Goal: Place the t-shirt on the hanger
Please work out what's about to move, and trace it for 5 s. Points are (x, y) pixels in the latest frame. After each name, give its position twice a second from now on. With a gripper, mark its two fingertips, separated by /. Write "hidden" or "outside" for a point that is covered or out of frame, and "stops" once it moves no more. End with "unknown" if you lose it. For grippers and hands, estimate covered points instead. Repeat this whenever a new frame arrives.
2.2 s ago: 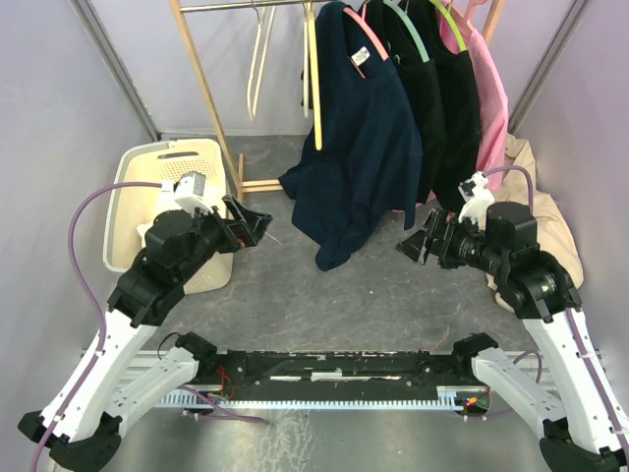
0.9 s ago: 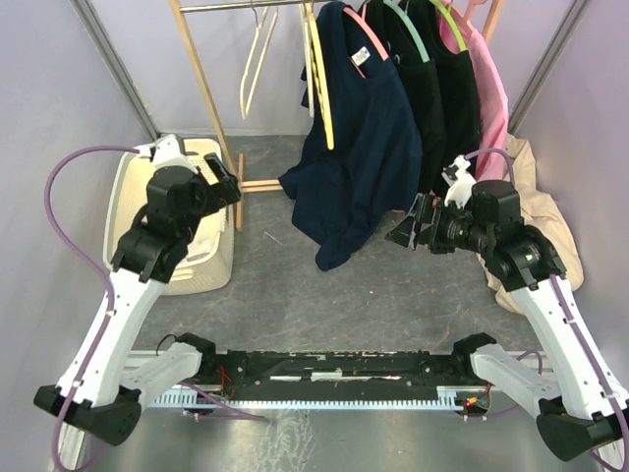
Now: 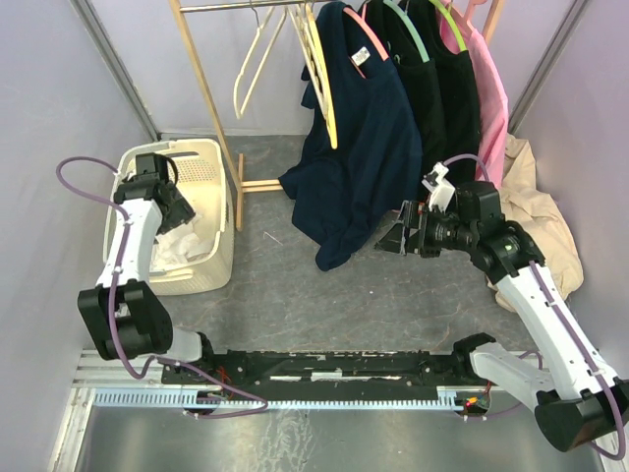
white t-shirt: (181, 239) (181, 238) (182, 236) (193, 239) (203, 242) (213, 245) (224, 248) (234, 251) (244, 254) (255, 257) (265, 260)
robot's left gripper: (157, 241)/(183, 224) (176, 270)/(183, 265) (170, 234)/(170, 234) (158, 178)/(158, 178) (193, 139)/(193, 139) (226, 131)/(226, 131) (298, 202)/(298, 202) (311, 251)/(311, 251) (314, 253)/(314, 253) (316, 256)/(316, 256) (314, 259)/(314, 259)
robot's right gripper: (376, 246)/(398, 247) (372, 251)/(393, 251) (371, 252)/(392, 251) (375, 246)/(397, 246) (383, 244)/(408, 244) (386, 239)/(413, 239) (386, 238)/(413, 240) (374, 277)/(390, 282) (346, 295)/(359, 296) (314, 299)/(332, 294) (304, 311)/(326, 302)

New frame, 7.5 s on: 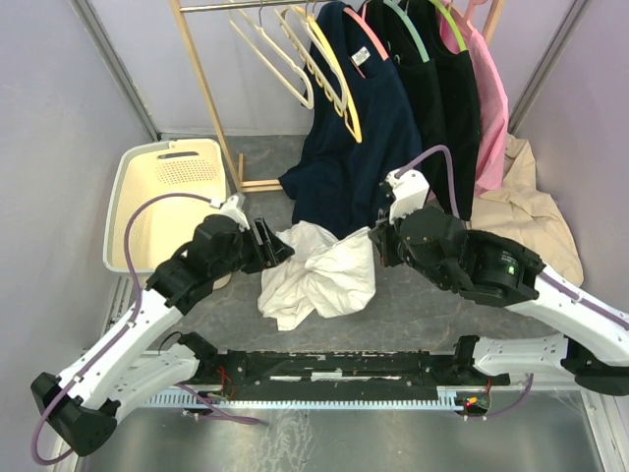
robot's left gripper: (274, 256)/(292, 251) (270, 275)/(288, 271) (273, 297)/(290, 296) (285, 292)/(285, 292) (285, 274)/(304, 274) (317, 296)/(337, 305) (327, 274)/(348, 283) (334, 270)/(334, 270) (320, 240)/(320, 240) (320, 205)/(320, 205) (324, 197)/(324, 197)
robot's right gripper: (373, 231)/(373, 231) (415, 212)/(415, 212) (437, 229)/(437, 229) (446, 234)/(446, 234) (427, 217)/(427, 217) (399, 195)/(399, 195) (381, 192)/(381, 192) (379, 192)/(379, 192) (376, 216)/(379, 216) (364, 268)/(371, 267) (324, 278)/(332, 276)

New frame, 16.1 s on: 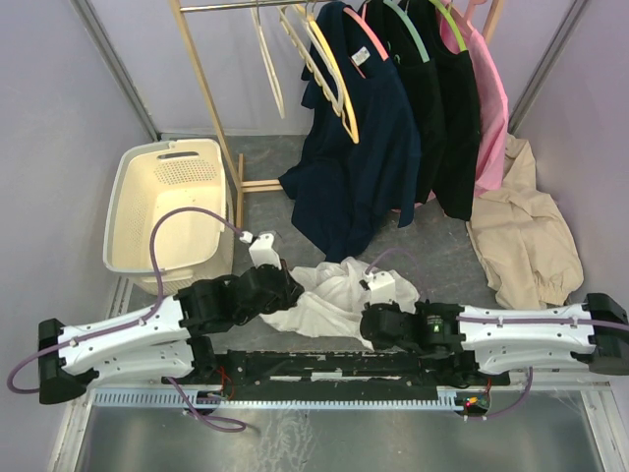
white t-shirt: (339, 300) (343, 269) (344, 257) (345, 260) (345, 263) (345, 266) (346, 269) (346, 272) (346, 275) (347, 278) (347, 281)
robot's left gripper: (301, 288)/(301, 288) (314, 205)/(314, 205) (304, 206)/(304, 206) (303, 275)/(303, 275) (303, 292)/(307, 292) (301, 293)/(308, 294) (297, 301)/(313, 303) (296, 299)/(313, 301) (301, 287)/(321, 290) (298, 285)/(319, 288) (295, 287)/(324, 293)
robot's right gripper: (370, 331)/(370, 331) (378, 235)/(378, 235) (393, 235)/(393, 235) (371, 311)/(371, 311) (364, 321)/(378, 315) (360, 313)/(379, 305) (365, 315)/(375, 310) (371, 297)/(371, 297) (367, 281)/(367, 281) (366, 271)/(366, 271) (367, 266)/(367, 266)

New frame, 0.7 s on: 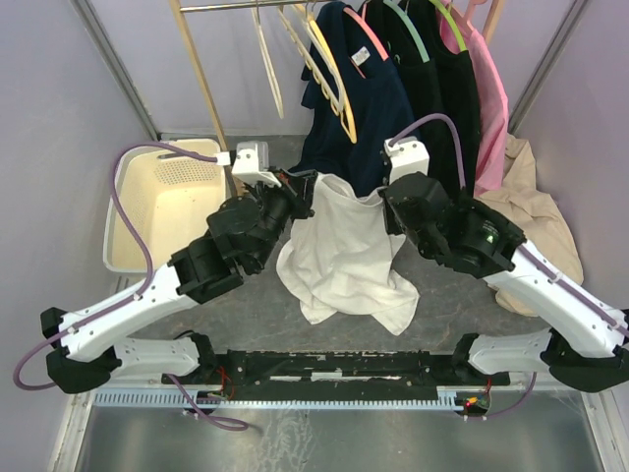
white t-shirt: (344, 256) (344, 259) (345, 262) (345, 264) (345, 267) (346, 270) (346, 273) (346, 276) (347, 279) stops
robot's left gripper: (315, 172)/(315, 172) (301, 247)/(301, 247) (308, 285)/(308, 285) (299, 294)/(306, 294) (298, 297)/(312, 298) (296, 300)/(312, 302) (299, 294)/(317, 296) (300, 285)/(321, 288) (297, 286)/(318, 290) (294, 286)/(324, 293) (286, 284)/(312, 289)
robot's right gripper: (390, 203)/(390, 203) (383, 280)/(383, 280) (361, 321)/(369, 318) (362, 313)/(380, 306) (357, 317)/(377, 308) (370, 307)/(371, 307) (368, 290)/(368, 290) (366, 277)/(366, 277) (366, 268)/(366, 268) stops

